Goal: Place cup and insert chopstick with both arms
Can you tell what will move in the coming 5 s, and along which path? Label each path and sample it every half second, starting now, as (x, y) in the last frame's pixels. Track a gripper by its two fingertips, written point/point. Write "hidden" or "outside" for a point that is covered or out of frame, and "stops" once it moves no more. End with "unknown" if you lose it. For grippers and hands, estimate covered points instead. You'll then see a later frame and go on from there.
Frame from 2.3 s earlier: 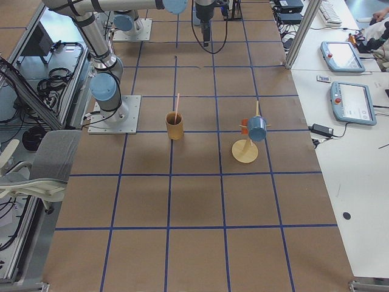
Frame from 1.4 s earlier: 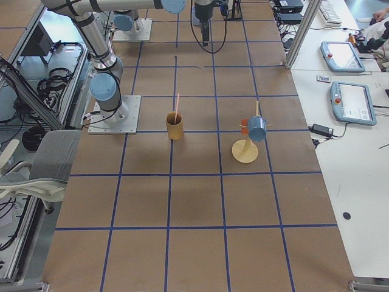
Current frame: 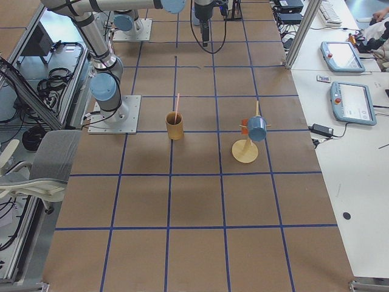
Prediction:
robot's left gripper: outside outside outside outside/(206, 0) outside/(203, 4) outside/(202, 5) outside/(201, 6) outside/(201, 7) outside/(200, 8) (200, 1)/(200, 9) (202, 3)/(202, 11)
robot's right gripper: (203, 34)/(205, 46) (203, 34)/(205, 47) (201, 37)/(203, 50) (199, 49)/(203, 61) (196, 76)/(201, 89) (188, 88)/(194, 101) (182, 86)/(187, 100) (182, 87)/(187, 103) (181, 96)/(185, 109) (177, 98)/(180, 110) (175, 97)/(177, 105)

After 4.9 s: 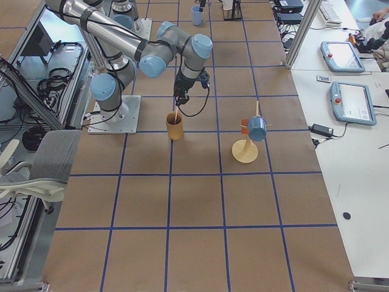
pink chopstick: (176, 113) (177, 114) (177, 115) (176, 114) (175, 113) (175, 110) (176, 106) (194, 87) (212, 68) (222, 55) (222, 52)
light blue cup: (197, 15) (197, 15) (197, 15) (197, 15) (197, 15) (197, 15) (197, 15) (200, 15) (204, 15) (212, 20) (226, 32)
robot's left gripper: (200, 3)/(201, 11) (205, 2)/(205, 11) (207, 0)/(207, 8) (209, 3)/(208, 11) (202, 4)/(201, 12) (196, 7)/(196, 14) (193, 7)/(193, 15) (195, 9)/(195, 15) (197, 12)/(197, 13) (209, 16)/(209, 16) (226, 28)/(227, 29)
robot's right gripper: (175, 96)/(177, 106) (179, 100)/(181, 107) (179, 101)/(180, 106) (179, 102)/(180, 105) (179, 100)/(180, 101) (178, 97)/(179, 99) (181, 93)/(182, 94) (191, 75)/(191, 76) (214, 57)/(215, 59) (222, 39)/(223, 40) (222, 38)/(222, 40)

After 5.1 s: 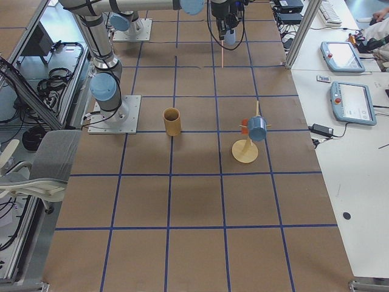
pink chopstick: (222, 51) (223, 56) (224, 60) (224, 59) (224, 58) (226, 50) (230, 41) (234, 32) (235, 32) (234, 39) (234, 45)
light blue cup: (230, 35) (232, 46) (234, 57) (235, 58) stops
robot's left gripper: (231, 32)/(231, 32) (238, 48)/(238, 48) (237, 54)/(237, 54) (235, 54)/(239, 56) (239, 49)/(247, 53) (245, 39)/(253, 42) (234, 12)/(238, 17) outside/(212, 5) outside stops
robot's right gripper: (222, 39)/(222, 40) (223, 44)/(223, 46) (223, 48)/(224, 49) (223, 47)/(223, 48) (223, 45)/(224, 46) (225, 35)/(226, 37) (230, 24)/(230, 26) (232, 19)/(232, 20) (232, 26)/(233, 27) (232, 30)/(232, 31) (232, 32)/(232, 33)

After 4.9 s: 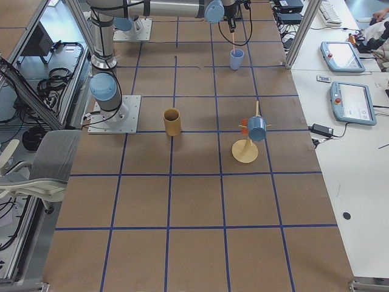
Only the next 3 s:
pink chopstick: (234, 44) (233, 47) (233, 51) (232, 54) stops
robot's right gripper: (232, 31)/(232, 32) (232, 35)/(232, 36) (231, 36)/(232, 37) (229, 30)/(233, 38) (224, 36)/(227, 49) (215, 42)/(216, 54) (209, 43)/(210, 55)

